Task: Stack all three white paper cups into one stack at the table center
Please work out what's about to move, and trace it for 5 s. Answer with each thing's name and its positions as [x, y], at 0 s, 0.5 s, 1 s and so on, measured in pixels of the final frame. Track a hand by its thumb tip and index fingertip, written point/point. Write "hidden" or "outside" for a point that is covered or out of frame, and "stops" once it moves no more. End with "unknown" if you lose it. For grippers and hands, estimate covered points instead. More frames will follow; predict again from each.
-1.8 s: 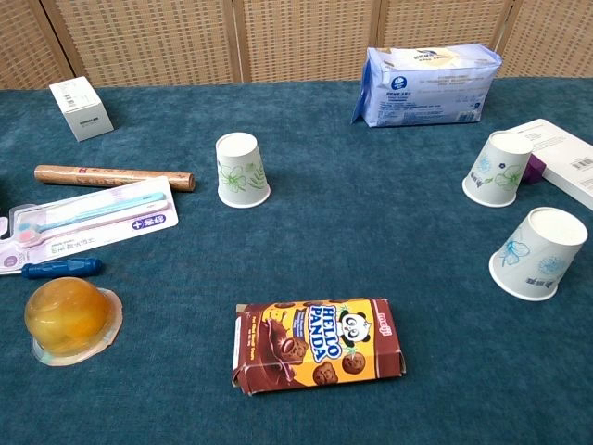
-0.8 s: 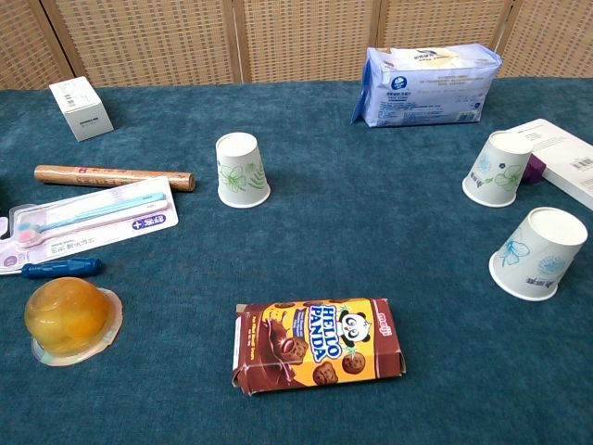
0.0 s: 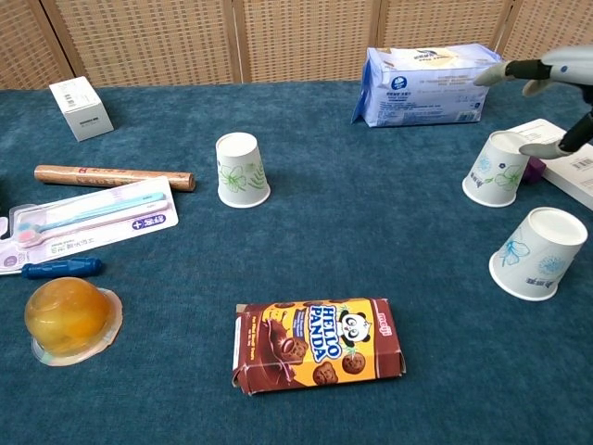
white paper cup with green and blue flowers: [497, 169] [497, 169] [497, 169] [500, 170] [510, 167] [535, 149] [563, 149] [584, 167] [580, 184] [576, 197] [574, 204]
right robot hand: [521, 149]/[475, 83] [514, 163]/[471, 102] [508, 174]/[469, 124] [506, 178]/[475, 145] [513, 172]/[486, 149] [538, 152]/[507, 129] [576, 152]/[535, 125] [591, 172]/[561, 141] [591, 191]/[554, 157] [591, 205]/[544, 164] [591, 211]/[534, 159]

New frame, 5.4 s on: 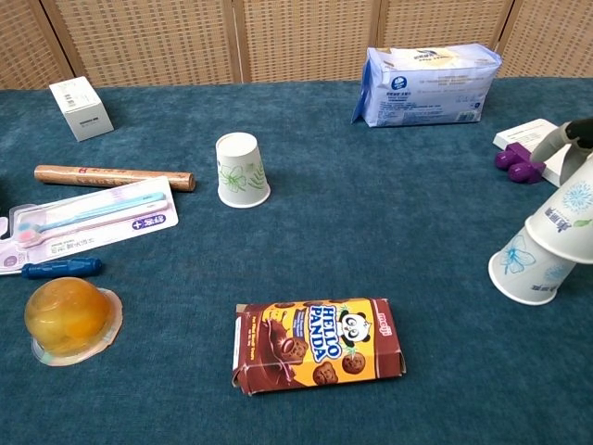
white paper cup with green and blue flowers: [574, 211] [558, 228] [544, 243] [543, 247] [543, 247] [543, 247] [543, 247] [543, 247] [540, 247] [497, 230] [431, 213]
white paper cup with blue flowers: [537, 258] [536, 258] [536, 258] [536, 258] [536, 258] [536, 258] [536, 258] [536, 258] [533, 256] [491, 240] [428, 222]
right robot hand: [591, 215]/[533, 159] [591, 222]/[516, 151] [591, 227]/[516, 154] [588, 235]/[511, 161] [583, 245]/[507, 170] [591, 255]/[525, 174] [591, 259]/[516, 178] [582, 268]/[505, 190] [558, 265]/[511, 228] [515, 245]/[470, 210] [445, 224]/[408, 193]

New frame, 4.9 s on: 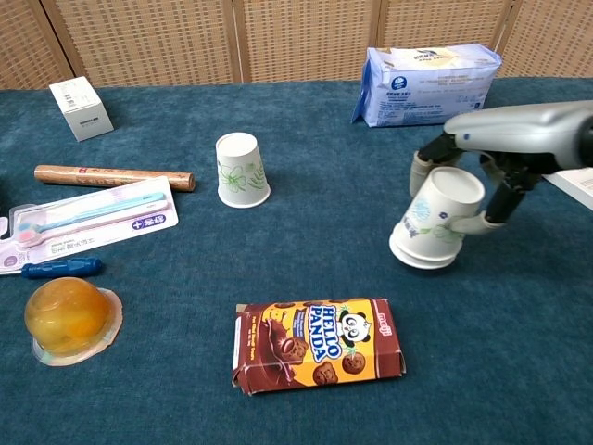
white paper cup with green and blue flowers: [437, 214] [392, 205] [375, 205] [368, 207] stops
white paper cup with blue flowers: [435, 223] [389, 214] [372, 215] stops
right robot hand: [452, 225]/[414, 194] [401, 215]/[370, 187] [384, 215]/[350, 184] [410, 205]/[362, 146] outside outside outside outside outside outside outside
left robot hand: outside outside outside outside outside outside [22, 129]/[50, 70] [123, 148]/[152, 94] [186, 169]/[211, 117] [229, 174]/[254, 123] [233, 177]/[262, 133]

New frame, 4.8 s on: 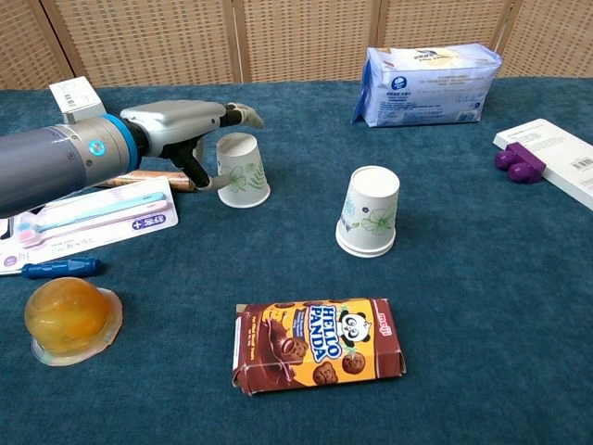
white paper cup with green flower and fern: [242, 171] [243, 171] [245, 164] [252, 147] [289, 124] [330, 131] [366, 143] [370, 168] [372, 190] stops
left robot hand: [232, 179]/[262, 126] [236, 175]/[261, 143] [240, 168]/[264, 136] [246, 150]/[271, 117] [277, 126]/[313, 88] [320, 133]/[356, 96] [358, 144]/[392, 108] [360, 159]/[400, 113] [329, 159]/[375, 92] [255, 135]/[299, 64] [281, 134]/[325, 59]

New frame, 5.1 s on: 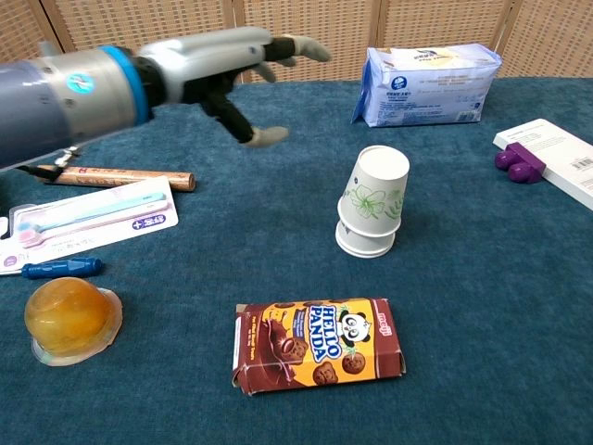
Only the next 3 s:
white paper cup with green flower and fern: [374, 192] [374, 192] [369, 203] stops
left robot hand: [286, 133]/[330, 58] [361, 152]/[400, 83] [349, 171]/[389, 105] [271, 140]/[311, 66] [102, 91]/[143, 4] outside outside

